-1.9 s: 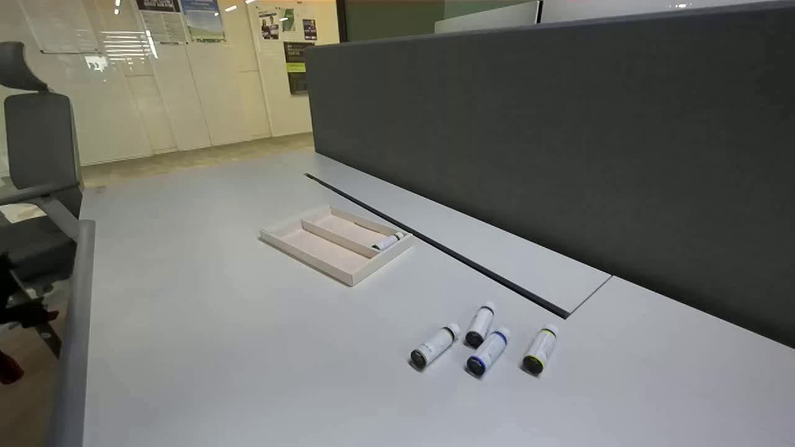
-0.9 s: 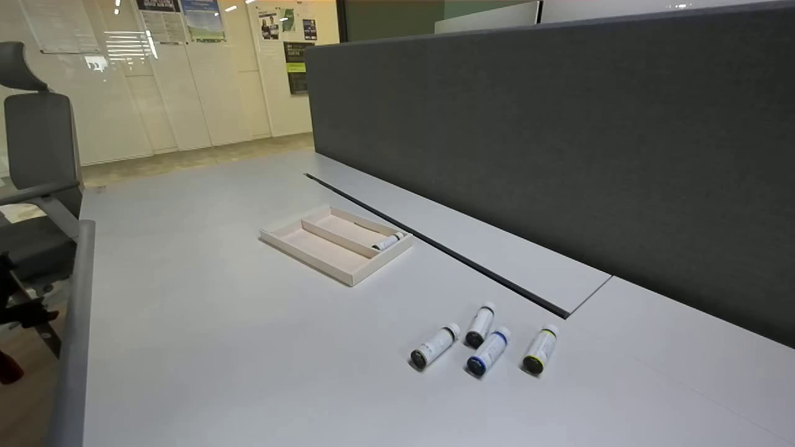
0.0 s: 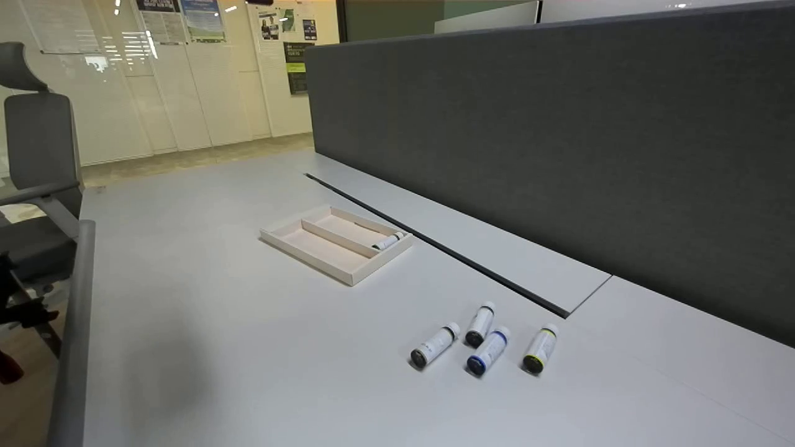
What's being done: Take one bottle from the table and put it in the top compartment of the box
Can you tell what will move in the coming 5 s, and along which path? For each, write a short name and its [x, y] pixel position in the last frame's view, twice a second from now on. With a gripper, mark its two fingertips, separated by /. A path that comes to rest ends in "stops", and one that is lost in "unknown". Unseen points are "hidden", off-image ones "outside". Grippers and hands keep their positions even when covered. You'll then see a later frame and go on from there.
white bottle with dark base: [435, 345] [435, 345] [435, 345] [435, 345] [435, 345] [435, 345] [435, 345] [435, 345] [430, 342] [420, 330] [405, 292]
gripper: outside outside outside/[270, 17] [416, 163]/[359, 149] [441, 302]/[387, 268] [448, 303]/[395, 268] [443, 321]/[393, 286] [444, 348]/[395, 315] [440, 353]/[414, 335] [423, 345]/[410, 335] [411, 302]/[399, 294]

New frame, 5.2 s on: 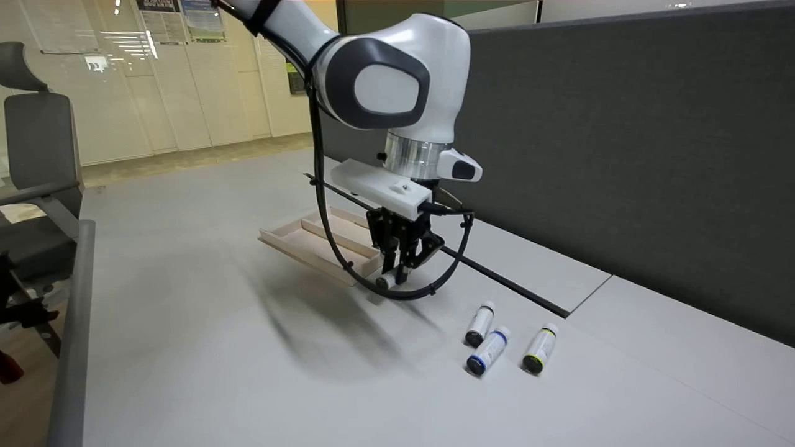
white bottle with dark base: [396, 274] [382, 232] [373, 232] [363, 235] [369, 232] [374, 230] [378, 230] [384, 232] [391, 234] stops
gripper: [401, 282]/[389, 275] [387, 236]/[377, 231] [375, 228]/[364, 224] [365, 238]/[356, 233] [372, 237]/[362, 232] [370, 234]/[361, 228] [380, 233]/[370, 228] [387, 244]/[378, 238] [401, 239]/[381, 228] [391, 230]/[378, 223] [375, 228]/[374, 228]

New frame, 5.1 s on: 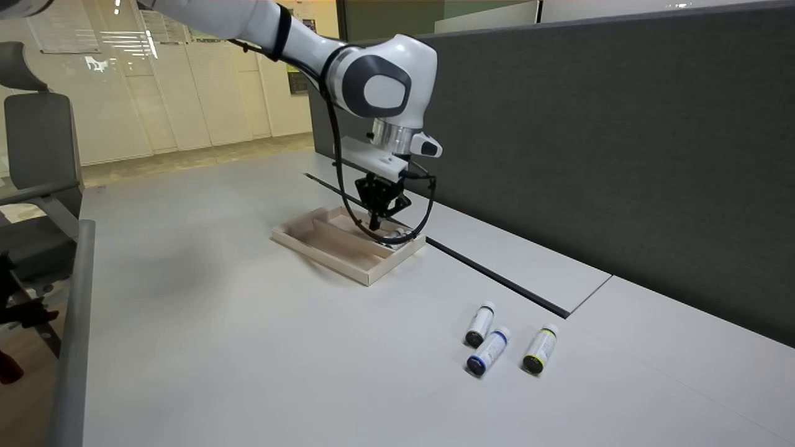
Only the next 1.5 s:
gripper: [374, 230]/[374, 230] [380, 247]/[380, 247] [390, 241]/[389, 241] [412, 197]/[405, 195]

